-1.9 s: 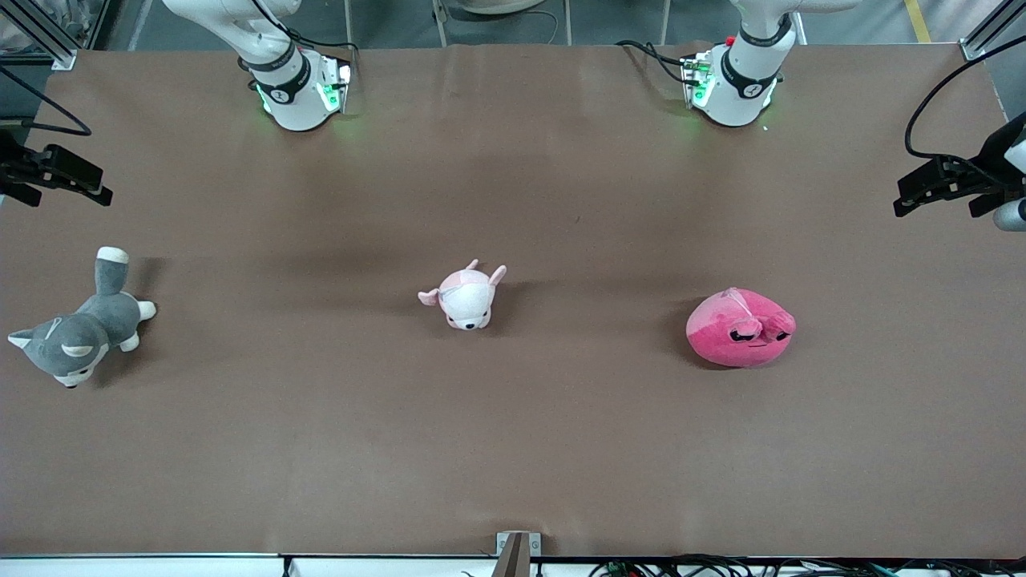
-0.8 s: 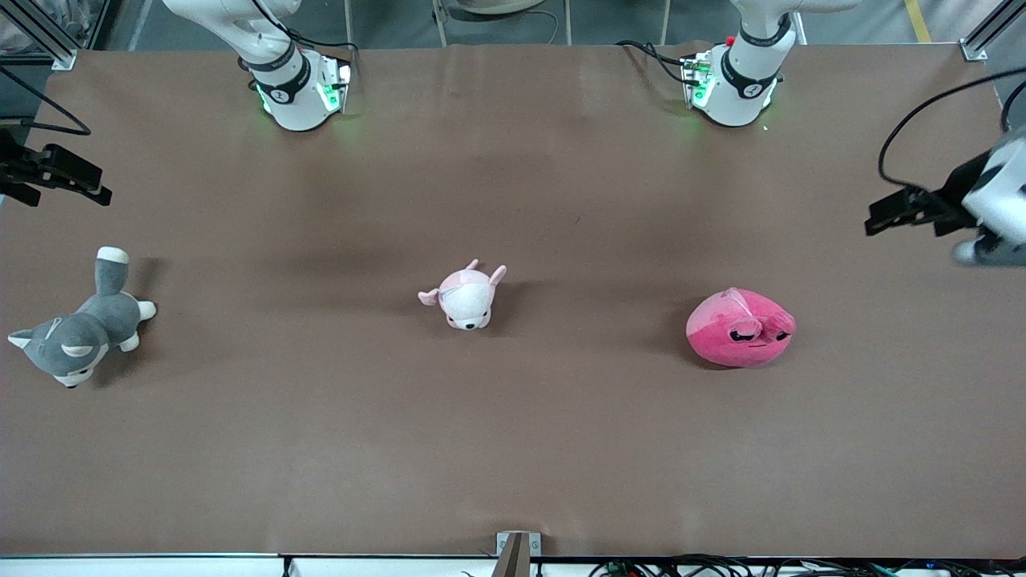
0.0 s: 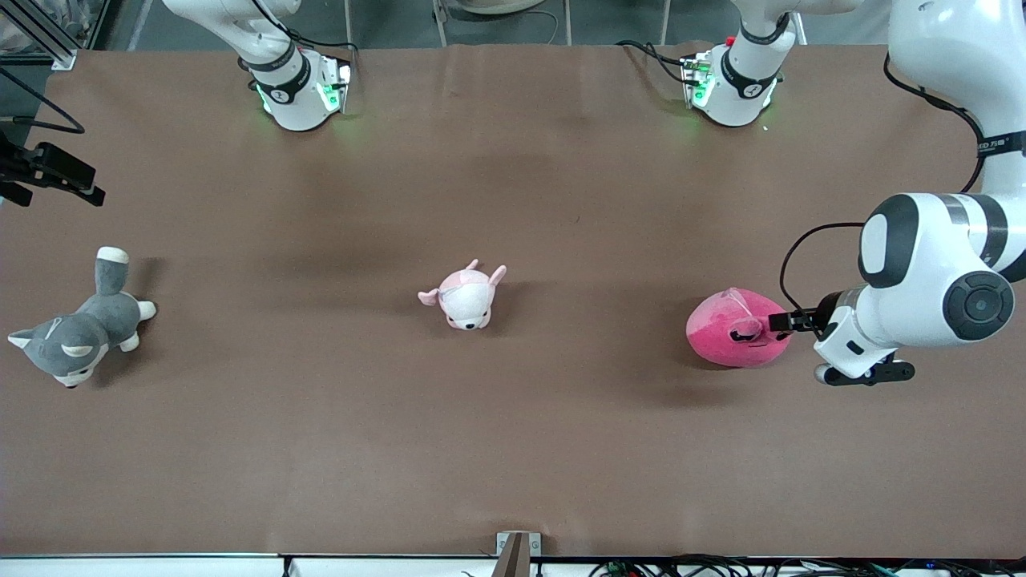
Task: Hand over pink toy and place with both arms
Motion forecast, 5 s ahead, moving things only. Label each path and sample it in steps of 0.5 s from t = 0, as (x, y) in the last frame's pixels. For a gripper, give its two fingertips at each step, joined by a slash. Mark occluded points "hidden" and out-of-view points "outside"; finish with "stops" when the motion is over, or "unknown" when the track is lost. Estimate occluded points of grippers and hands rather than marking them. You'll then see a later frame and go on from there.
bright pink round plush toy: (741, 329) (741, 329) (741, 329) (696, 302) (619, 261) (537, 216) (503, 200) (501, 202) (502, 204) (503, 205) (478, 219)
robot's left gripper: (777, 323)/(827, 319) (774, 325)/(811, 320) (779, 327)/(790, 324) (751, 300)/(757, 298) (637, 242)/(643, 240) (539, 184)/(546, 183) (503, 170)/(509, 169) stops
robot's right gripper: (32, 200)/(100, 199) (32, 200)/(99, 200) (31, 200)/(99, 200) (46, 243)/(109, 246) (122, 256)/(169, 279) (261, 209)/(290, 255) (366, 150)/(386, 201) (429, 141)/(445, 190) (458, 150)/(471, 189) (463, 174)/(467, 186) (455, 185)/(457, 192)

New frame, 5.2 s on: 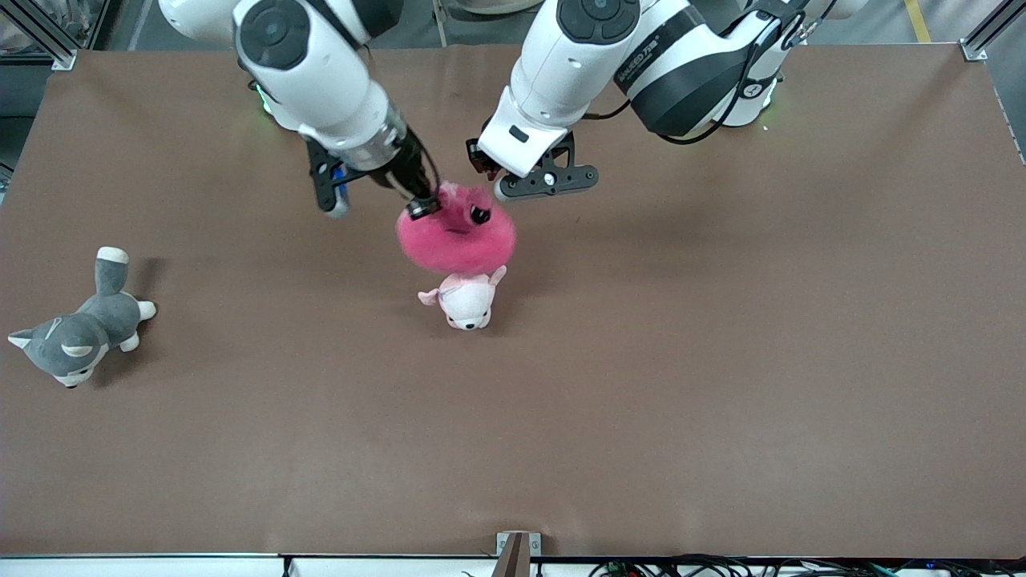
bright pink round plush toy: (457, 231) (356, 272) (312, 279) (290, 285) (299, 287) (297, 290) stops
robot's left gripper: (489, 175)/(513, 172) (530, 194)/(587, 183) (691, 165)/(755, 151) (818, 178)/(888, 168) (861, 185)/(932, 180) (890, 189)/(960, 183) (902, 165)/(975, 159) (903, 176)/(975, 170) (896, 193)/(967, 187) stops
robot's right gripper: (433, 202)/(435, 209) (332, 248)/(334, 255) (270, 262)/(273, 268) (254, 266)/(256, 272) (248, 266)/(260, 283) (159, 285)/(206, 295) (76, 288)/(137, 286) (63, 270)/(123, 269) (47, 229)/(110, 227) (39, 197)/(105, 194) (38, 180)/(105, 177)

